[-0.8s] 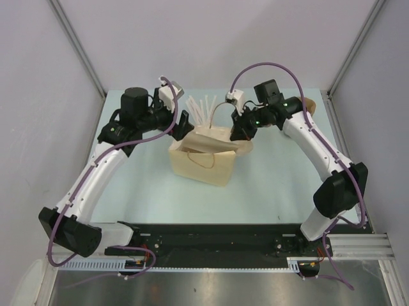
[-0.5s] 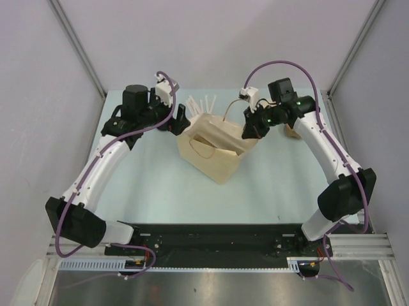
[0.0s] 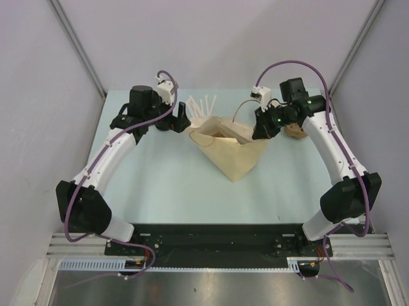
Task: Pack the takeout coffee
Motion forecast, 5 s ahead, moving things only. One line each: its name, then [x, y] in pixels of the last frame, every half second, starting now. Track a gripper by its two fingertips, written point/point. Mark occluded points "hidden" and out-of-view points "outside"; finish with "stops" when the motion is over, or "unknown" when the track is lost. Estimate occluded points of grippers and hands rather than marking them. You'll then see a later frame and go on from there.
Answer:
brown paper bag: [229, 146] [233, 144] [233, 147] [236, 145] [243, 144] stops
robot's left gripper: [172, 115]/[189, 122] [181, 110]/[197, 113] [187, 106]/[200, 112] [178, 90]/[191, 90] [189, 112]/[198, 112] [199, 117]/[205, 117] [207, 113]/[212, 113] [207, 115]/[212, 115] [206, 117]/[211, 117] stops
robot's right gripper: [254, 137]/[254, 137] [257, 137]/[257, 137] [260, 136]/[260, 136] [261, 136]/[261, 136] [269, 138]/[269, 138] [271, 139]/[271, 139] [270, 141]/[275, 139] [266, 139]/[278, 134] [266, 138]/[279, 133] stops

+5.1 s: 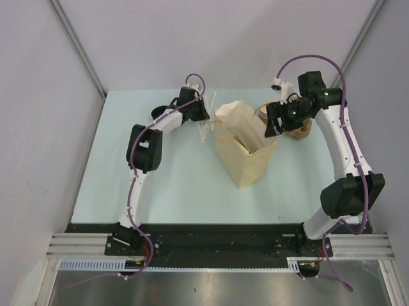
white wrapped straw: [210, 109] [214, 88] [219, 68] [226, 80] [238, 104] [246, 119] [248, 126] [256, 122] [256, 121] [246, 126] hidden
robot's left gripper: [209, 117]/[209, 117] [207, 93]/[207, 93] [204, 84]/[204, 84] [211, 101]/[211, 101] [216, 113]/[216, 113] [226, 125]/[226, 125] [229, 127]/[229, 127] [214, 87]/[217, 112] [199, 78]/[207, 99] [193, 87]/[202, 107] [179, 90]/[189, 104]
robot's right gripper: [266, 135]/[280, 131] [270, 122]/[288, 116] [271, 91]/[291, 84] [262, 82]/[276, 68] [266, 102]/[279, 84] [258, 126]/[266, 111] [260, 124]/[260, 124] [272, 123]/[272, 123] [267, 123]/[267, 123] [249, 125]/[250, 124] [238, 126]/[254, 114]

